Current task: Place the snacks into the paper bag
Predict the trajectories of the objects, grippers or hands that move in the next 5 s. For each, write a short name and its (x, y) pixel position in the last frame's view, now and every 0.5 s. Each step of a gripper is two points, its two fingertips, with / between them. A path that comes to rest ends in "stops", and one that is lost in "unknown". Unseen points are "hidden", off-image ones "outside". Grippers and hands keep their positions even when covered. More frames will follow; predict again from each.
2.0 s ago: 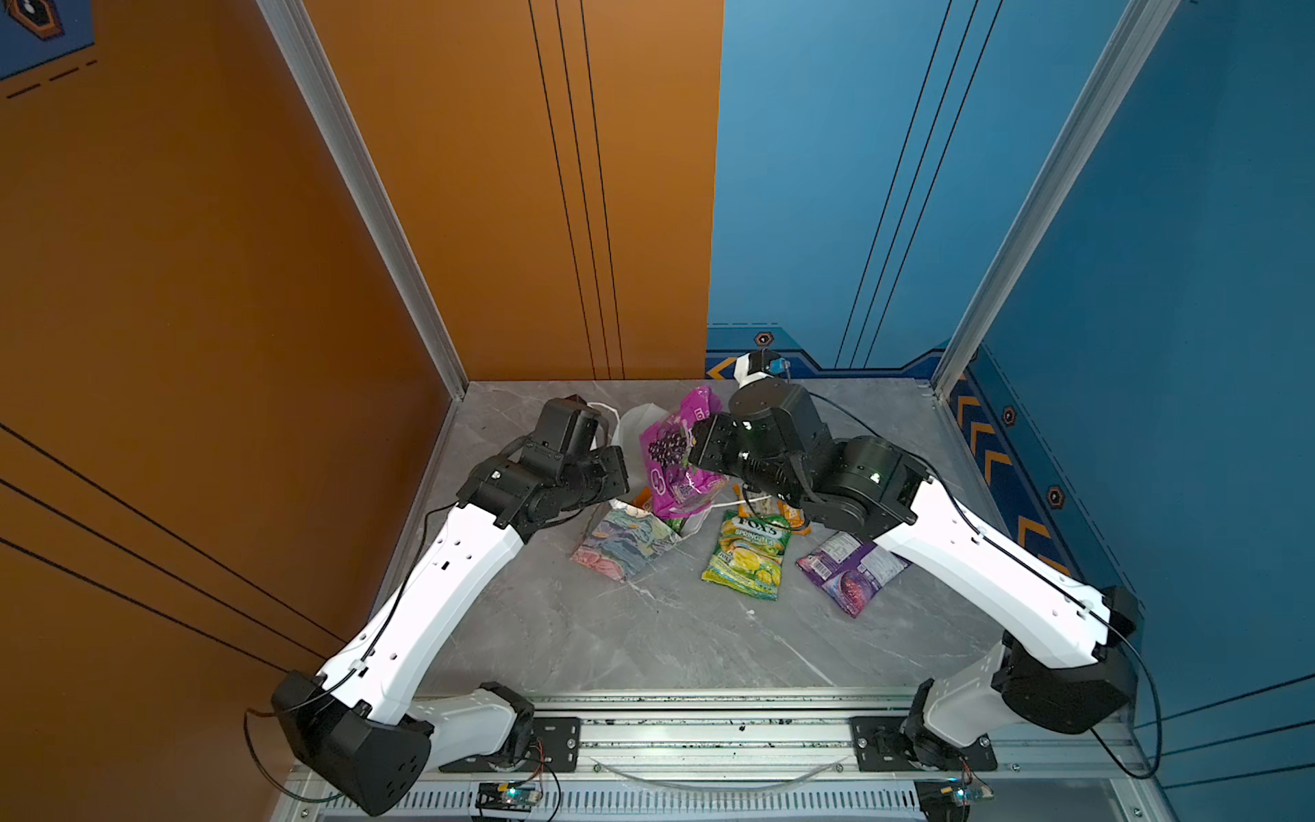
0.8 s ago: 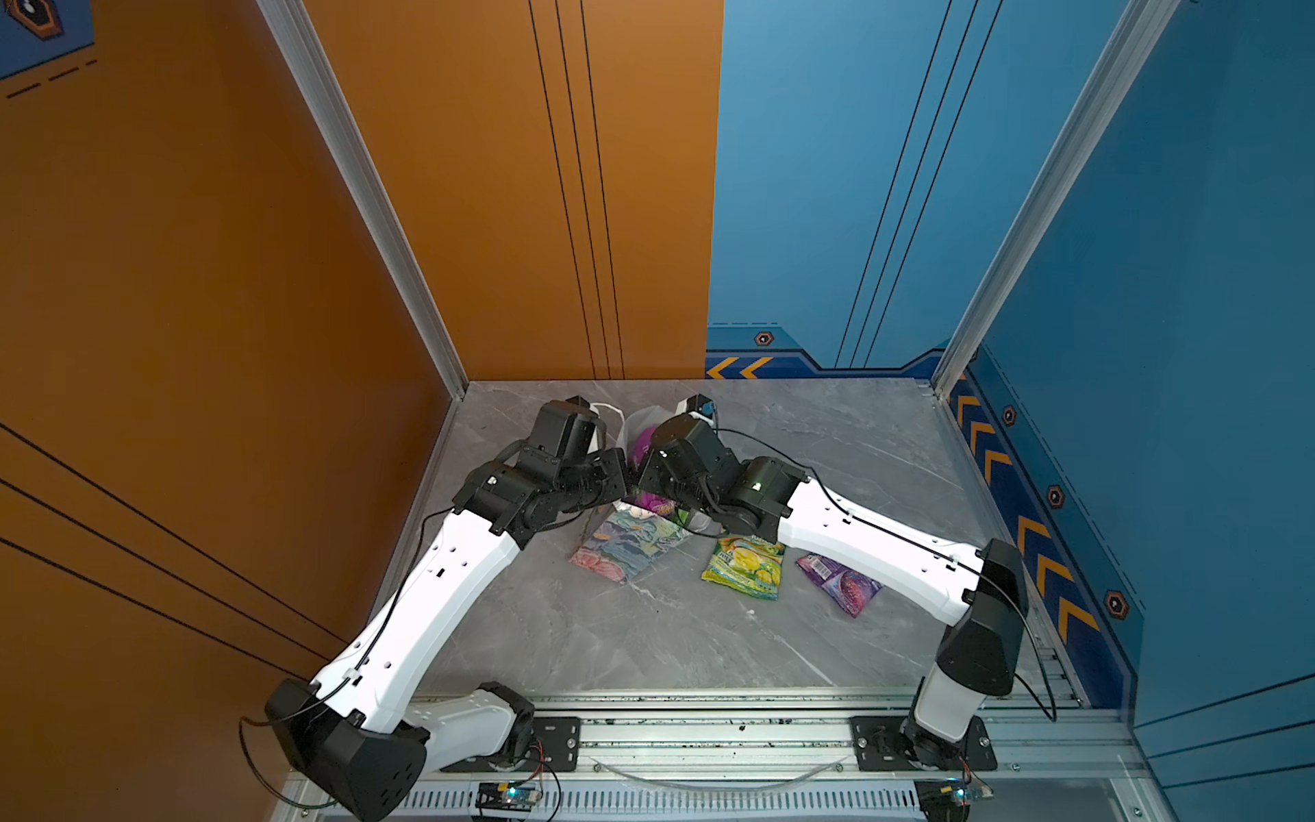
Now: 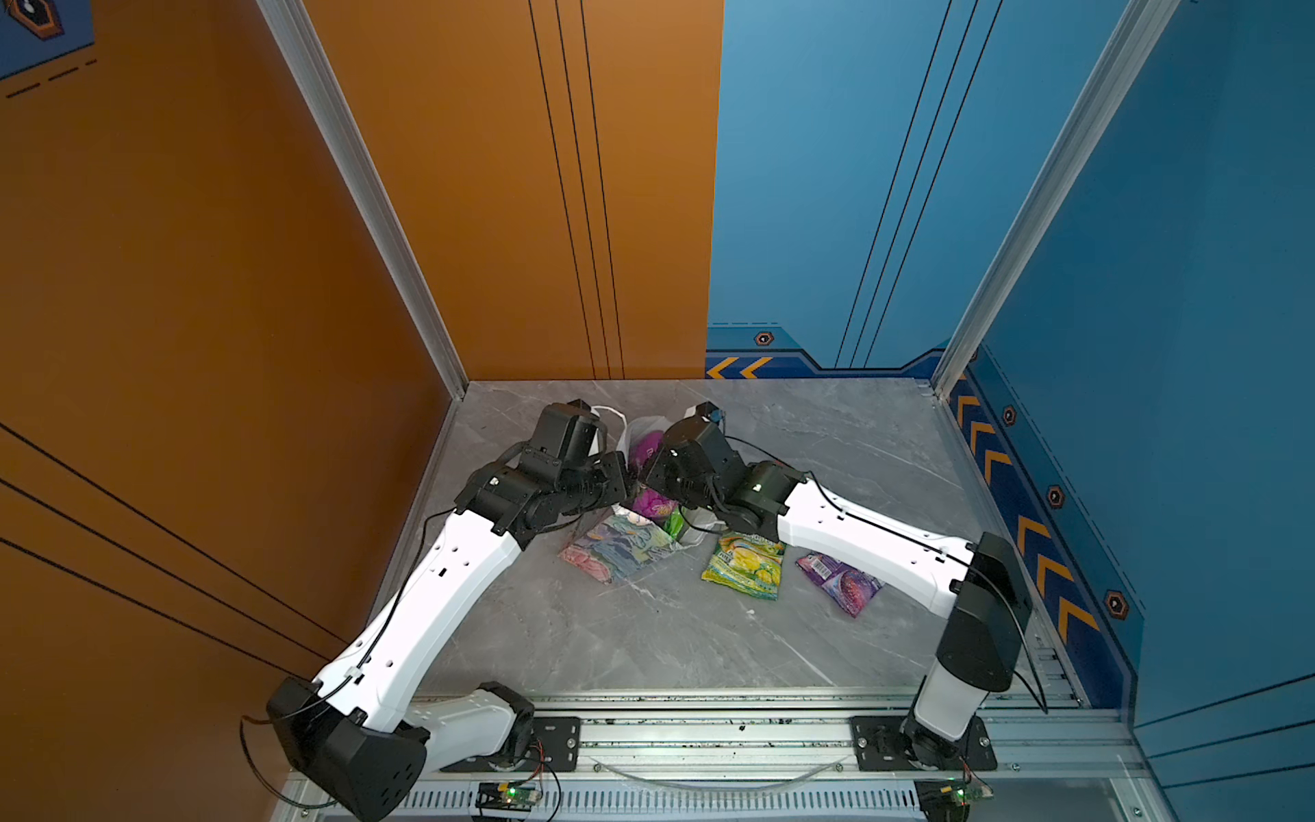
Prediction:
colorful paper bag: (637, 503) (655, 495) (635, 503) (637, 503) (639, 501) (639, 501) (638, 498) (646, 492) (661, 489) stops
bright green snack packet: (676, 512) (686, 485) (678, 506) (674, 503) (674, 497) (674, 497) (670, 495) (674, 484) (687, 473) stops
robot's right gripper: (646, 462)/(647, 463) (656, 446)/(657, 447) (634, 456)/(635, 457) (632, 440)/(659, 458) (685, 432)/(721, 449) (690, 471)/(726, 481) (687, 483)/(689, 483) (690, 457)/(691, 457) (694, 458)/(697, 459) (702, 438)/(724, 445) (831, 466)/(860, 480)

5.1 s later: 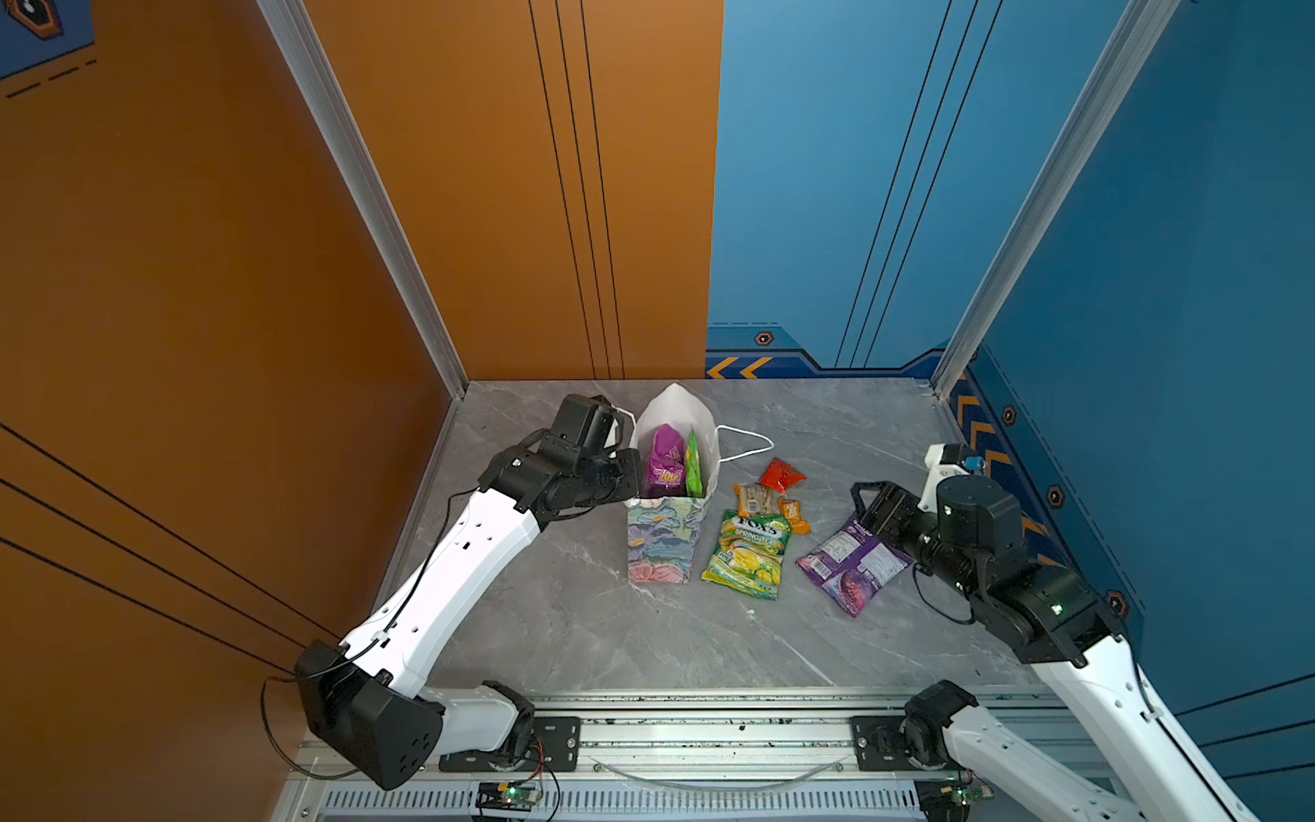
purple and white snack pouch: (853, 565) (853, 565) (853, 565) (851, 569) (842, 583) (838, 586) (838, 585) (839, 583) (844, 579) (859, 571) (855, 534)
robot's right gripper: (851, 488)/(881, 505) (877, 552)/(916, 593) (877, 522)/(922, 557) (845, 531)/(889, 553) (840, 576)/(879, 599) (859, 580)/(897, 608) (854, 591)/(875, 606) (864, 592)/(871, 598) (876, 588)/(878, 589) (879, 568)/(880, 569) (869, 529)/(870, 530)

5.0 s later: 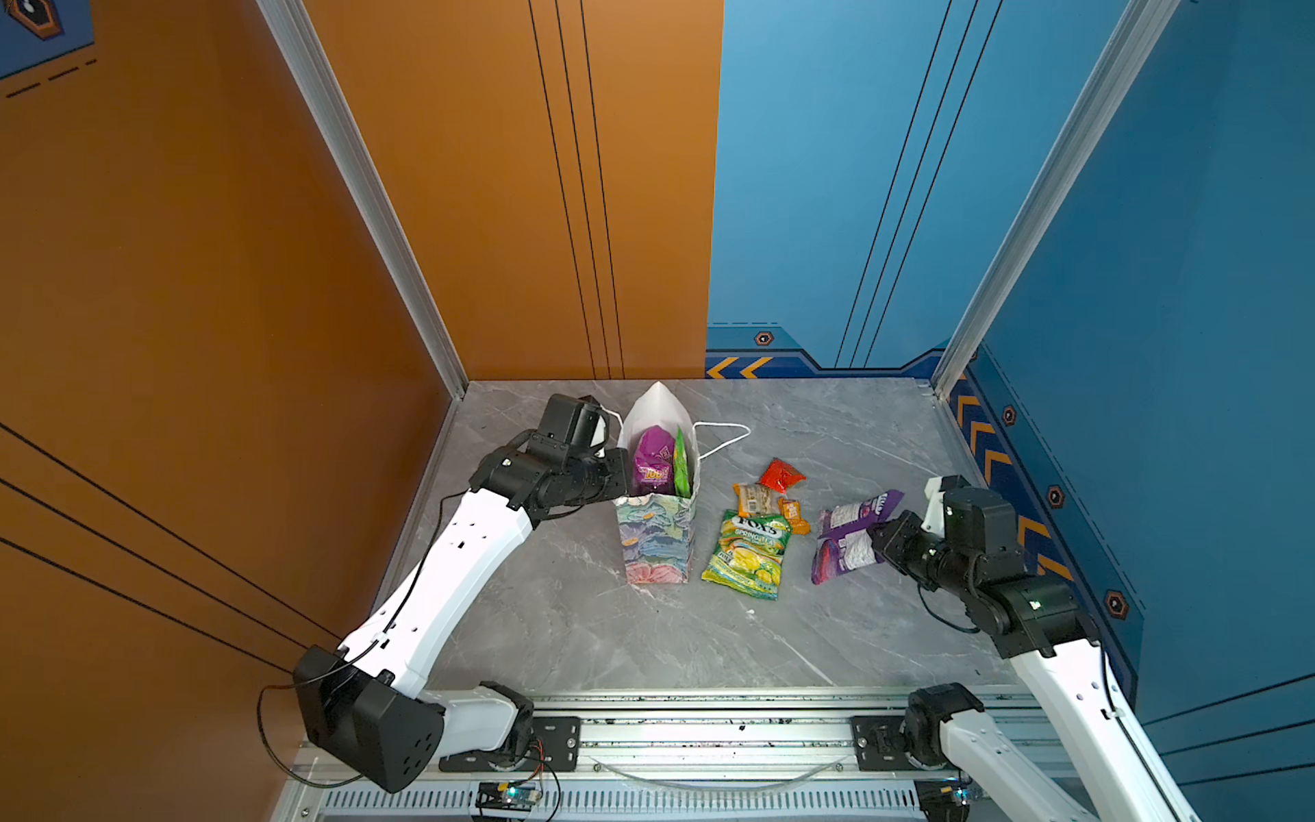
purple and white snack pouch: (855, 534) (834, 448) (760, 399) (684, 417) (670, 434) hidden hidden hidden hidden (647, 466) (646, 477)
robot's right gripper: (869, 529)/(870, 530) (849, 446)/(850, 447) (776, 395)/(777, 395) (699, 405)/(701, 405) (679, 426)/(680, 426) (651, 455)/(653, 455) (636, 464)/(638, 464) (634, 469)/(636, 470) (645, 458)/(647, 458) (647, 457)/(648, 458) (636, 472)/(638, 473)

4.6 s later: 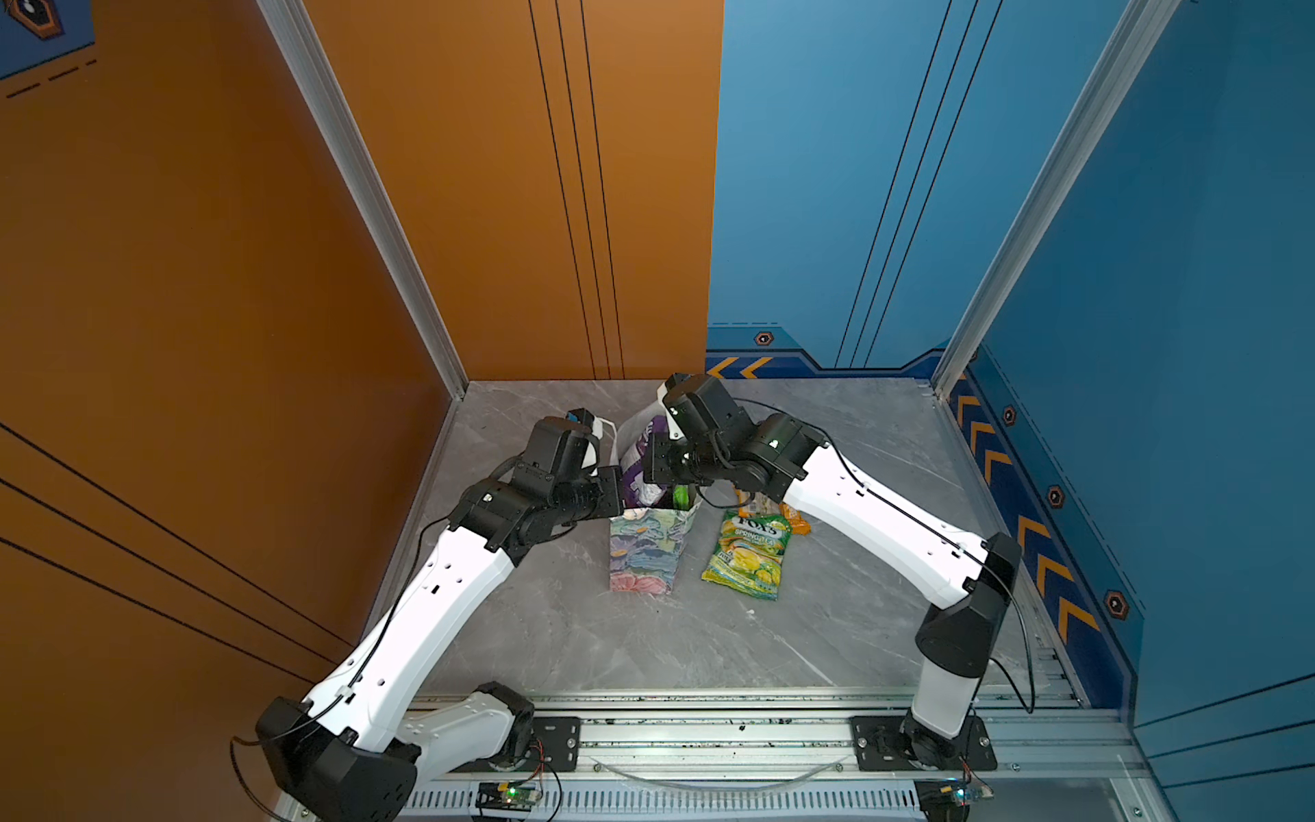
purple and white snack pouch: (647, 466) (646, 479) (646, 487) (648, 488) stops
robot's right gripper: (644, 461)/(645, 461) (636, 475)/(638, 475) (652, 486)/(654, 486) (650, 487)/(664, 486) (666, 460)/(693, 459) (747, 462)/(785, 464) (821, 501)/(860, 514) (772, 520)/(812, 529) (734, 512)/(776, 514) (737, 535)/(781, 535) (751, 583)/(797, 581)

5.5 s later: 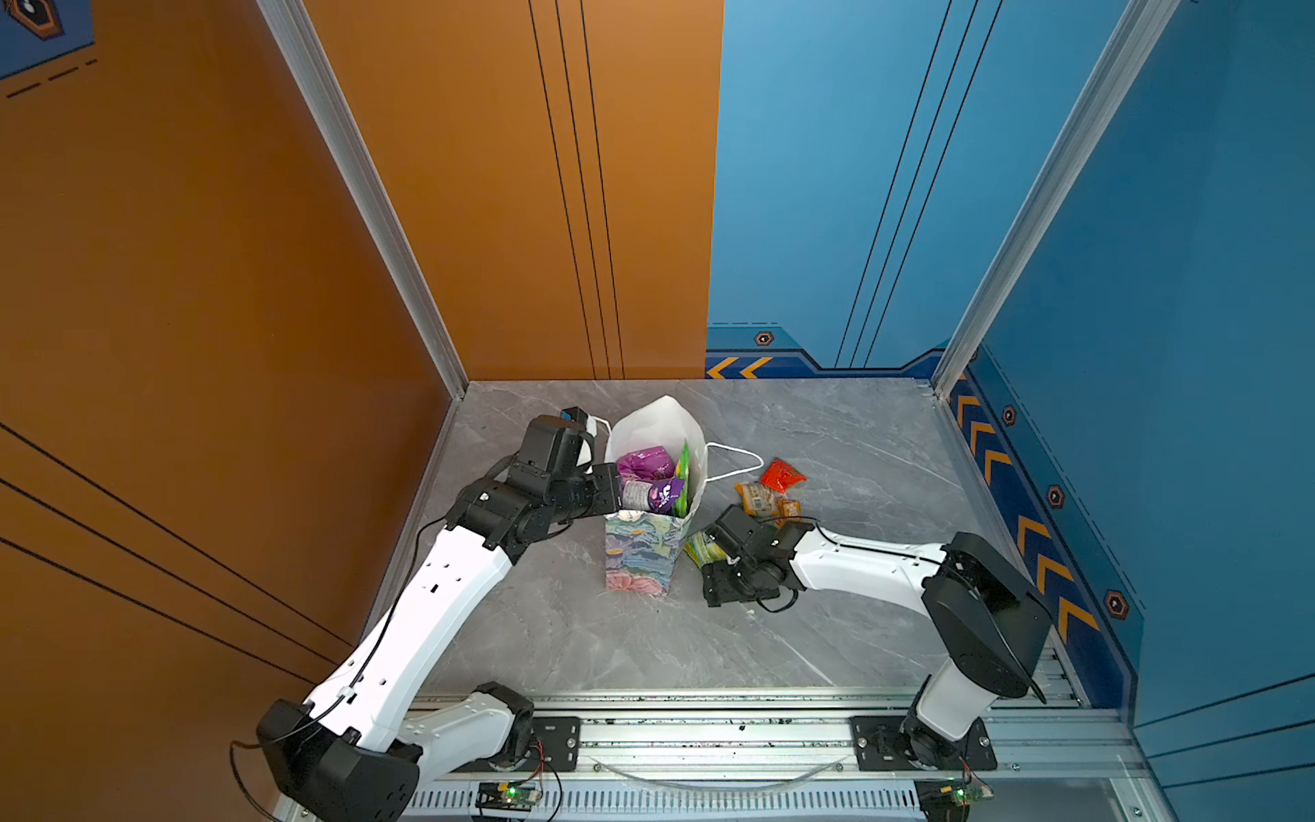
yellow and green snack bag: (732, 547) (734, 549) (734, 549) (733, 549) (734, 552) (747, 567) (772, 551) (783, 532) (795, 481) (808, 423) (764, 413)
robot's right gripper: (706, 594)/(745, 589) (750, 532)/(792, 534) (747, 531)/(780, 532) (740, 538)/(767, 538) (745, 545)/(750, 545) (769, 567)/(770, 567) (787, 545)/(788, 545) (794, 531)/(796, 531) (801, 477)/(803, 477) (819, 421)/(820, 422) (789, 384)/(790, 385)

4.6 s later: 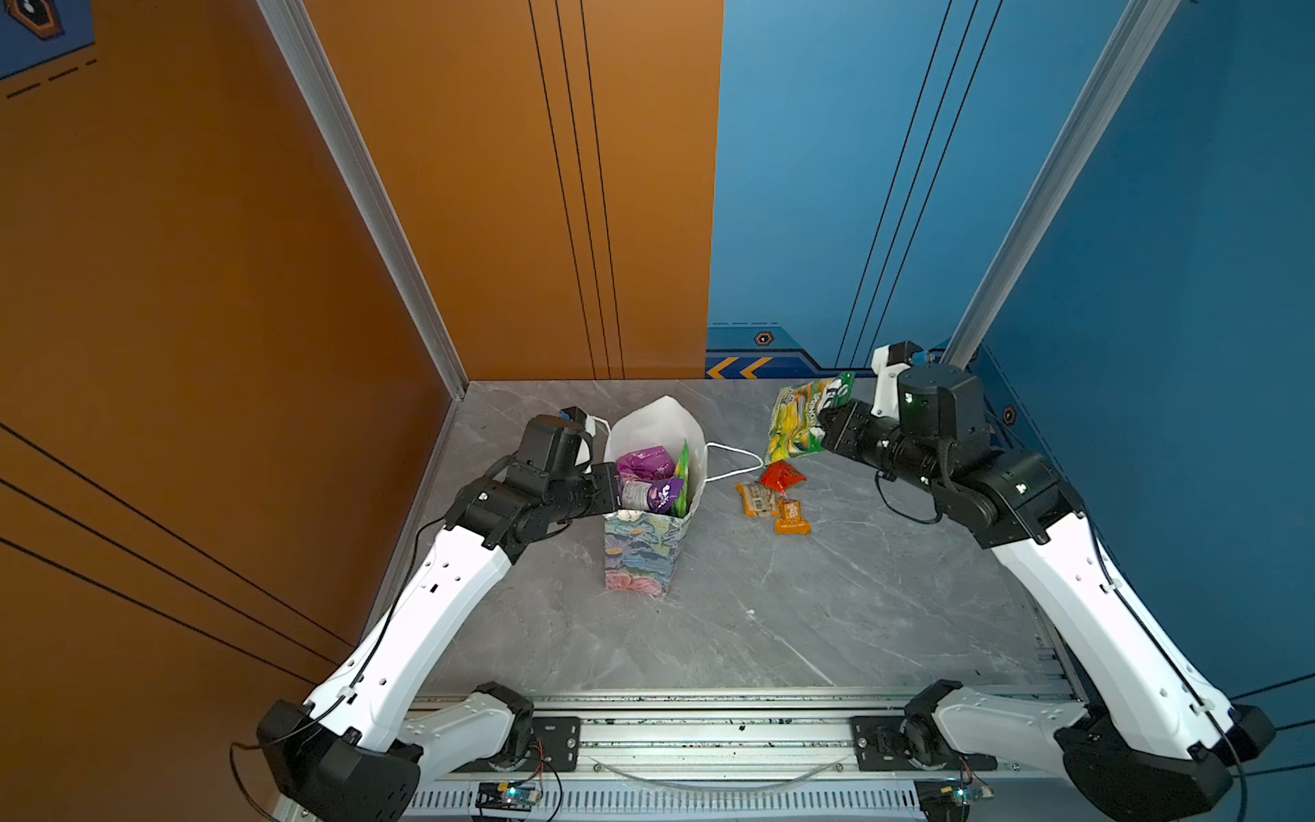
yellow and green snack bag: (810, 417) (757, 413) (706, 412) (673, 438) (651, 462) (642, 479) (638, 487) stops
robot's right gripper: (821, 415)/(822, 415) (780, 384)/(781, 384) (709, 410)/(711, 410) (680, 427)/(682, 427) (653, 456)/(654, 456) (635, 472)/(636, 472) (627, 483)/(629, 483) (623, 474)/(635, 474) (650, 451)/(677, 449) (775, 449)/(802, 453) (815, 504)/(843, 514)

